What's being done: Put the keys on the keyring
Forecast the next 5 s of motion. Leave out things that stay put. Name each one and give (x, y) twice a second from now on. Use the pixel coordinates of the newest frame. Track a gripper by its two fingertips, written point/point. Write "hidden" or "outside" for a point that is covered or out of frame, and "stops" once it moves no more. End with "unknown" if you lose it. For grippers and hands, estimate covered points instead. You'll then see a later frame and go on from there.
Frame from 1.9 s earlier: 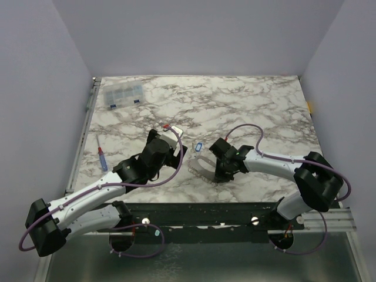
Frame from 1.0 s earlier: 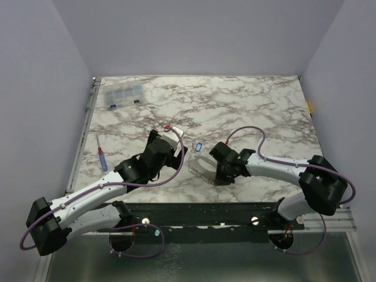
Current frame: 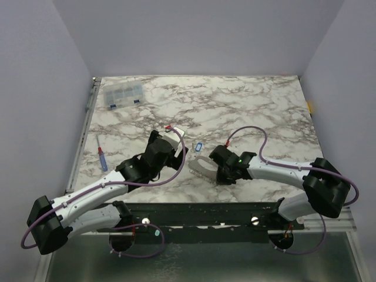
grey metal keyring holder with rings: (203, 168) (202, 162) (200, 158) (199, 154) (207, 161) (205, 169) (206, 173) (204, 172) (208, 171) stops
robot's left gripper: (161, 143)/(180, 154) (165, 141)/(183, 153) (182, 143)/(191, 157) (192, 139)/(199, 154) (202, 138)/(206, 152) (203, 140)/(206, 153) (207, 145)/(208, 157) (207, 141)/(208, 156) (204, 144)/(206, 158) (202, 146)/(203, 159) (182, 134)/(191, 145)
robot's right gripper: (218, 182)/(218, 182) (218, 170)/(218, 170) (211, 156)/(211, 156) (206, 148)/(206, 148) (206, 148)/(206, 148) (205, 156)/(205, 156) (204, 162)/(204, 162) (205, 162)/(205, 162) (206, 160)/(206, 160) (205, 160)/(205, 160) (209, 159)/(209, 159)

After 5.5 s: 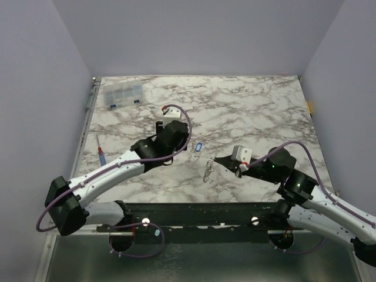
grey metal keyring holder with rings: (209, 169) (217, 169) (222, 172) (226, 170) (228, 170) (228, 171) (229, 171) (229, 172) stops
robot's left gripper: (169, 137)/(183, 138) (185, 136)/(197, 140) (188, 139)/(194, 148) (192, 135)/(195, 144) (196, 136)/(198, 146) (195, 142)/(197, 151) (196, 144)/(197, 151) (196, 147)/(197, 152) (195, 146)/(196, 150) stops
robot's right gripper: (214, 159)/(214, 159) (221, 160)/(221, 160) (225, 162)/(225, 162) (229, 161)/(229, 161) (232, 161)/(232, 161) (232, 162)/(232, 162) (233, 161)/(233, 161) (234, 162)/(234, 162) stops

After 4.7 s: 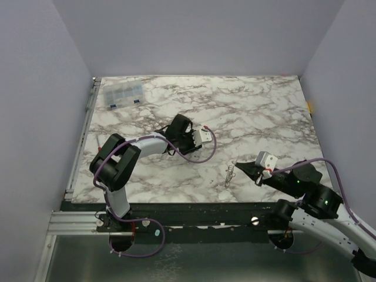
grey metal keyring holder with rings: (230, 174) (229, 175) (227, 176) (224, 177) (218, 178) (211, 181) (204, 182) (201, 180) (202, 181) stops
key with blue tag: hidden hidden hidden hidden (197, 151) (195, 153) (198, 158) (199, 165) (199, 168) (200, 171) (200, 174)
robot's left gripper: (193, 146)/(194, 151) (194, 148)/(194, 148) (197, 145)/(197, 145) (197, 145)/(197, 145) (196, 147)/(196, 147) (194, 149)/(194, 149) (199, 155)/(199, 155) (198, 164)/(198, 164) (199, 167)/(199, 167) (200, 171)/(200, 171) (200, 173)/(200, 173)
robot's right gripper: (235, 163)/(235, 163) (235, 164)/(235, 164) (235, 164)/(235, 164) (227, 167)/(227, 167) (220, 169)/(220, 169) (214, 175)/(214, 175) (205, 175)/(205, 175) (201, 170)/(201, 170) (202, 173)/(202, 173) stops

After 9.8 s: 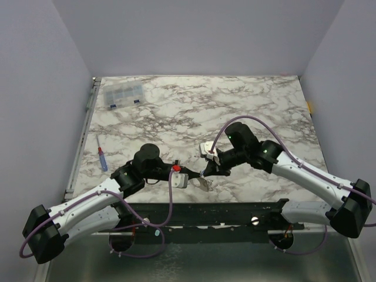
grey metal keyring holder with rings: (201, 183) (204, 183) (202, 184) (202, 180) (202, 176) (204, 174) (228, 172) stops
key with blue tag: (201, 174) (199, 170) (201, 170) (201, 174) (201, 172) (203, 167) (234, 144) hidden (233, 145) hidden hidden
robot's left gripper: (200, 176)/(200, 176) (200, 176)/(200, 176) (200, 176)/(200, 176) (200, 174)/(200, 174) (199, 169)/(199, 175) (198, 157)/(200, 164) (194, 150)/(197, 155) (192, 147)/(196, 154) (212, 139)/(216, 144) (240, 148)/(242, 151) (241, 154)/(243, 156)
robot's right gripper: (204, 174)/(204, 174) (204, 173)/(204, 173) (204, 172)/(204, 172) (204, 168)/(204, 168) (203, 166)/(203, 166) (204, 161)/(204, 161) (207, 153)/(207, 153) (224, 142)/(240, 139) (244, 143)/(260, 150) (268, 130)/(285, 140) (272, 128)/(290, 137)

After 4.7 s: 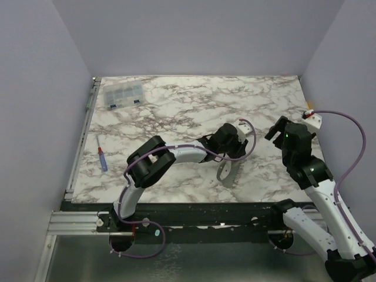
robot's right gripper: (273, 127)/(290, 137) (269, 129)/(287, 137) (266, 130)/(284, 136) (264, 129)/(281, 135) (263, 129)/(280, 135) (263, 130)/(280, 135) (262, 130)/(279, 136) (262, 130)/(279, 136) (262, 130)/(279, 136) (262, 130)/(279, 136) (263, 124)/(280, 126)

